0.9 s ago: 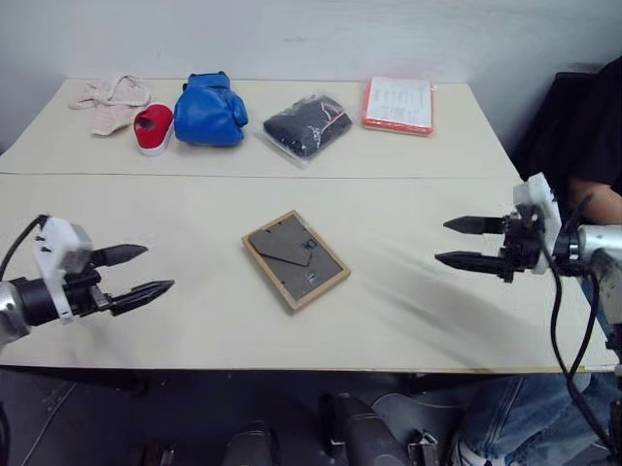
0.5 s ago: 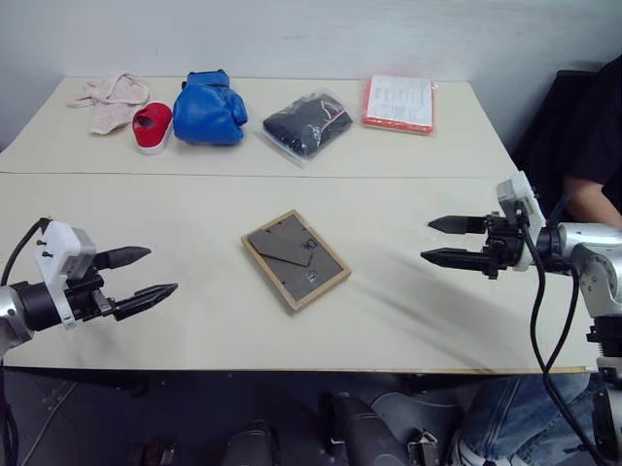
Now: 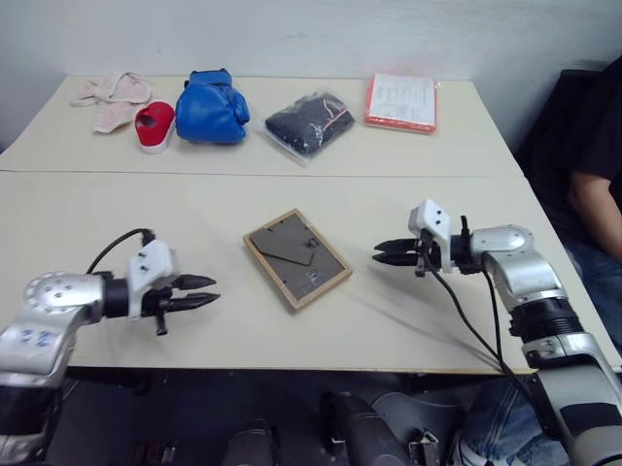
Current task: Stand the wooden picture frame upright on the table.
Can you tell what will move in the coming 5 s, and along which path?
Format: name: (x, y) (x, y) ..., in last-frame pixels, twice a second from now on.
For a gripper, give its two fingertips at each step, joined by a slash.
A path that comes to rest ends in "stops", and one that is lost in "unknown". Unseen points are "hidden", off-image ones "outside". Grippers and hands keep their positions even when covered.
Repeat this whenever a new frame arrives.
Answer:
wooden picture frame: (295, 260) (300, 255) (302, 258) (304, 255) (305, 246) (306, 237) (310, 229) (304, 222) (303, 216) (305, 211) (304, 184)
left gripper: (216, 282)/(221, 295) (260, 247)/(262, 249) (260, 267)/(262, 266) (273, 273)/(276, 270) (284, 271)/(288, 267) (295, 269)/(300, 264) (301, 264)/(306, 259) (295, 258)/(300, 253) (289, 258)/(294, 252) (255, 241)/(264, 246) (196, 214)/(224, 255)
right gripper: (373, 248)/(371, 257) (340, 269)/(340, 274) (346, 272)/(346, 274) (345, 262)/(345, 268) (344, 236)/(341, 254) (344, 210)/(338, 240) (341, 185)/(334, 228) (377, 176)/(372, 225) (349, 181)/(347, 211) (316, 187)/(316, 197) (313, 211)/(307, 225)

